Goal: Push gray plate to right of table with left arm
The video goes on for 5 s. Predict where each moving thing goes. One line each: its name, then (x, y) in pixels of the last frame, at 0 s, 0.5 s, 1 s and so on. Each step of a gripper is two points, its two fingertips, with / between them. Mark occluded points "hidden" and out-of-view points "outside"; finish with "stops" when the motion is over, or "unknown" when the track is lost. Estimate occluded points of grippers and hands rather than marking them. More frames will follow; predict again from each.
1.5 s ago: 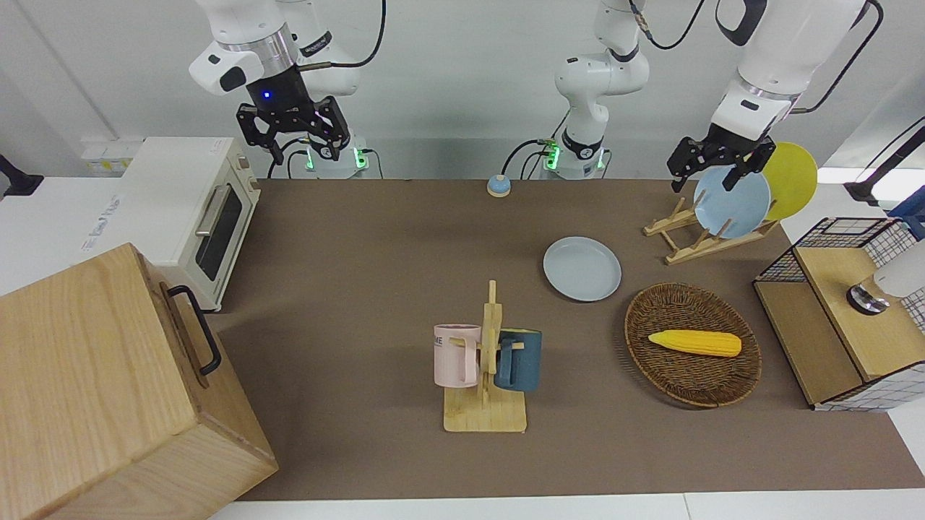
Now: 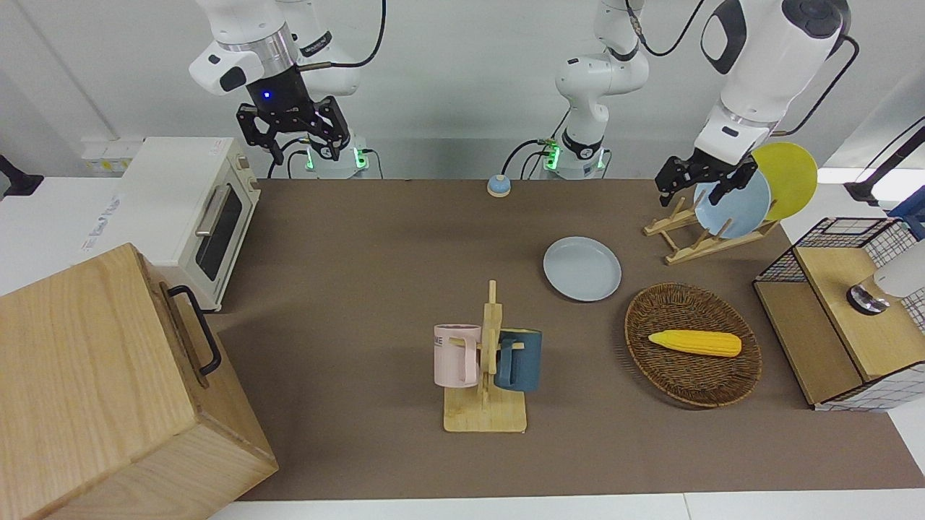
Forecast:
gray plate: (582, 269) (582, 269) (582, 269) (582, 269) (582, 269) (581, 269) (571, 267) (545, 264) (521, 260) (496, 256) (470, 252)
robot's left gripper: (665, 202)/(711, 200) (642, 236)/(681, 235) (620, 254)/(655, 253) (610, 258)/(639, 256) (605, 261)/(618, 259) (610, 261)/(612, 260) (602, 260)/(603, 260) (580, 258)/(581, 258) (550, 255)/(551, 255) (526, 253)/(527, 253) (504, 251)/(505, 251)

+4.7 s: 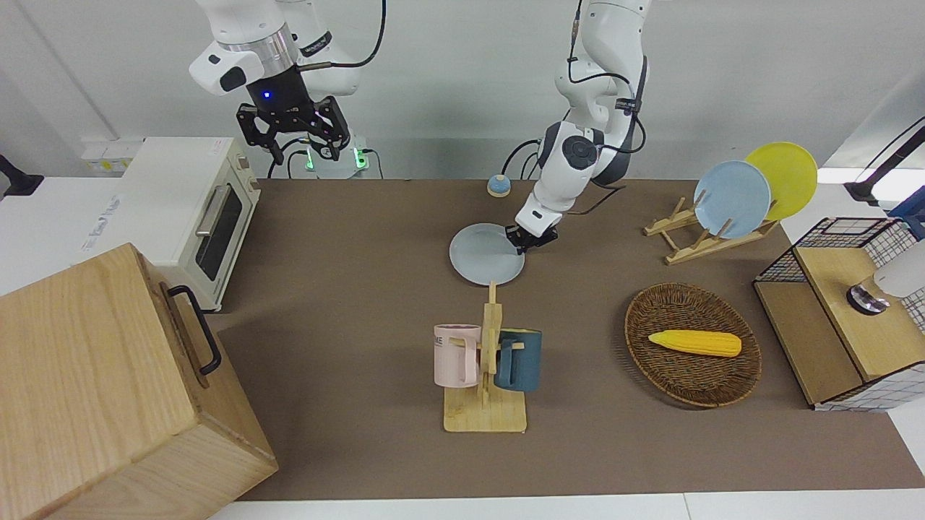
gray plate: (487, 254) (462, 251) (437, 248) (418, 246) (410, 247) stops
robot's left gripper: (519, 252)/(520, 252) (493, 249)/(494, 249) (467, 246)/(468, 246) (447, 245)/(448, 245) (438, 247)/(439, 247) (428, 245)/(451, 246) (447, 234)/(481, 233) (479, 233)/(514, 229) (536, 230)/(573, 227) (598, 228)/(637, 227) (640, 208)/(685, 204)

